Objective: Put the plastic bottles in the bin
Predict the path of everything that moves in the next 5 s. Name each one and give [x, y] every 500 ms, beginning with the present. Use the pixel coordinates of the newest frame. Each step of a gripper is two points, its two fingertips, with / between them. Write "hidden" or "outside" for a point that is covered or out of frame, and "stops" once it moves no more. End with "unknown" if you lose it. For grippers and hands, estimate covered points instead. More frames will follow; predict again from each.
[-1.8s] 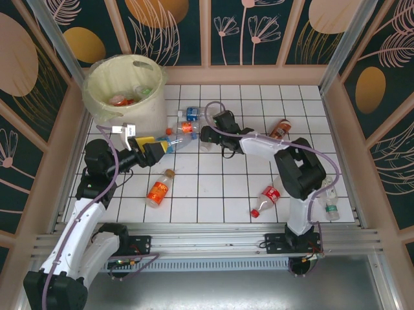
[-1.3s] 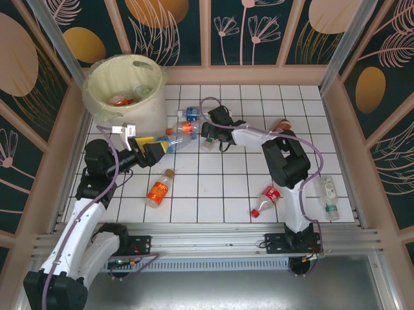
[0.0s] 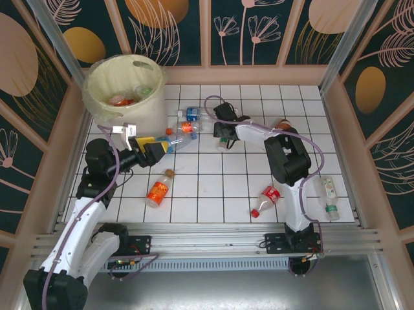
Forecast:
clear bottle with white and green label: [225, 132] [226, 129] [223, 131] [217, 136] [215, 136] [215, 137] [215, 132] [199, 100] [155, 63] [130, 60] [128, 74]
robot's left gripper: [154, 139]/[166, 143] [156, 144]/[167, 144] [174, 144]/[178, 142] [193, 127]/[192, 127] [205, 124]/[201, 125] [209, 125]/[206, 125] [209, 120]/[209, 121] [194, 85]/[203, 89] [133, 50]/[148, 51] [112, 49]/[126, 50] [109, 74]/[121, 77]
robot's right gripper: [220, 131]/[234, 132] [221, 135]/[233, 136] [217, 127]/[225, 126] [215, 134]/[217, 133] [214, 135]/[213, 134] [213, 136]/[213, 135] [214, 141]/[215, 138] [231, 145]/[242, 136] [235, 147]/[249, 139] [235, 150]/[250, 142] [236, 151]/[250, 143]

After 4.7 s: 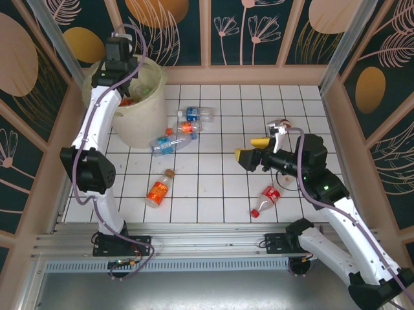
clear bottle with white and green label: [128, 67] [127, 79] [130, 87] [131, 94] stops
cola bottle with red label: [274, 191] [274, 191] [274, 191] [274, 191] [274, 191] [268, 188] [265, 185] [250, 160] [227, 149] [210, 147] [208, 147]
robot's left gripper: [114, 60]/[127, 61] [106, 77]/[123, 80] [101, 75]/[127, 76] [139, 89]/[158, 87] [181, 132]/[190, 137] [182, 137]/[191, 141] [183, 138]/[193, 142] [185, 141]/[193, 144] [197, 137]/[202, 140] [207, 129]/[206, 132] [207, 127]/[206, 130]
robot's right gripper: [236, 151]/[251, 142] [237, 150]/[252, 143] [251, 148]/[271, 153] [265, 168]/[285, 181] [267, 182]/[287, 196] [258, 191]/[274, 200] [254, 191]/[267, 197] [242, 170]/[254, 173] [216, 160]/[224, 157] [208, 164]/[211, 159] [207, 168]/[210, 162]

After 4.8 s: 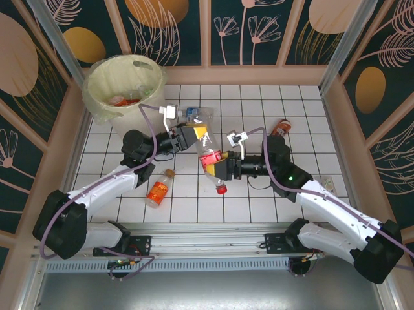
cola bottle with red label: [208, 150] [209, 142] [184, 115] [159, 88] [135, 61] [134, 70] [133, 78] [128, 88] stops
robot's left gripper: [207, 127]/[206, 129] [206, 119]/[208, 121] [187, 87]/[197, 90] [148, 40]/[165, 44] [121, 32]/[137, 34] [125, 57]/[139, 60] [129, 74]/[144, 79] [126, 78]/[149, 84] [113, 70]/[142, 69] [140, 135]/[161, 132] [147, 175]/[168, 170]
robot's right gripper: [207, 167]/[210, 162] [207, 171]/[213, 162] [220, 164]/[232, 153] [224, 161]/[237, 149] [225, 162]/[238, 149] [225, 163]/[238, 150] [225, 163]/[238, 151] [224, 164]/[238, 153] [216, 163]/[231, 157] [200, 170]/[218, 167] [200, 181]/[214, 168]

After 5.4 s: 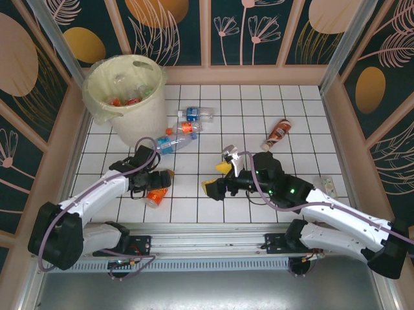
orange juice bottle with gold cap: [160, 189] [162, 190] [167, 186] [180, 158] [195, 103] [171, 66] [138, 66] [136, 77] [136, 86] [138, 89] [139, 89]
robot's left gripper: [146, 186]/[166, 182] [153, 190]/[172, 189] [158, 197]/[172, 196] [178, 165]/[189, 165] [198, 108]/[210, 110] [163, 72]/[178, 74] [126, 70]/[141, 69] [127, 87]/[141, 88] [125, 92]/[145, 93] [115, 83]/[142, 81] [144, 106]/[166, 111]
robot's right gripper: [203, 184]/[216, 169] [204, 184]/[217, 170] [205, 183]/[218, 169] [211, 178]/[226, 164] [227, 162]/[244, 147] [237, 161]/[254, 140] [238, 167]/[253, 142] [238, 168]/[253, 142] [238, 168]/[253, 142] [237, 166]/[253, 142] [234, 166]/[250, 143]

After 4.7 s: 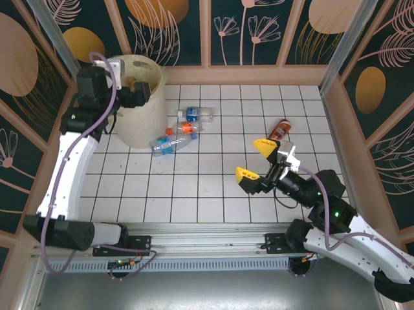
water bottle with light blue label and cap: [172, 143] [172, 143] [172, 143] [172, 143] [173, 147] [178, 155] [186, 151] [193, 114] [191, 79] [149, 59] [133, 67]
robot's left gripper: [118, 86]/[144, 86] [167, 118]/[187, 128] [172, 131]/[189, 146] [169, 132]/[181, 147] [169, 139]/[180, 151] [166, 155]/[182, 165] [176, 157]/[187, 163] [199, 127]/[209, 133] [185, 87]/[199, 93] [140, 72]/[157, 75] [125, 82]/[142, 84]

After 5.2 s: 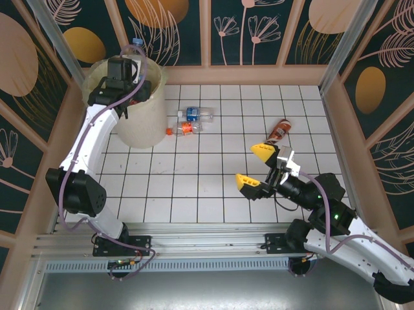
water bottle with light blue label and cap: [134, 72] [123, 84] [120, 85] [116, 87] stops
small clear bottle with orange label and cap: [185, 129] [185, 129] [185, 129] [185, 129] [185, 129] [185, 129] [185, 129] [185, 129] [185, 129] [187, 133] [189, 139]
robot's left gripper: [127, 84]/[144, 87] [122, 83]/[145, 87] [125, 81]/[148, 83] [167, 99]/[187, 107] [170, 96]/[189, 105] [183, 99]/[201, 110] [189, 103]/[206, 117] [185, 116]/[200, 130] [183, 123]/[196, 136] [184, 129]/[196, 140] [186, 135]/[197, 143]
robot's right gripper: [236, 174]/[250, 149] [234, 173]/[248, 149] [230, 167]/[244, 146] [242, 154]/[260, 140] [243, 153]/[261, 141] [243, 153]/[261, 141] [242, 154]/[260, 141] stops

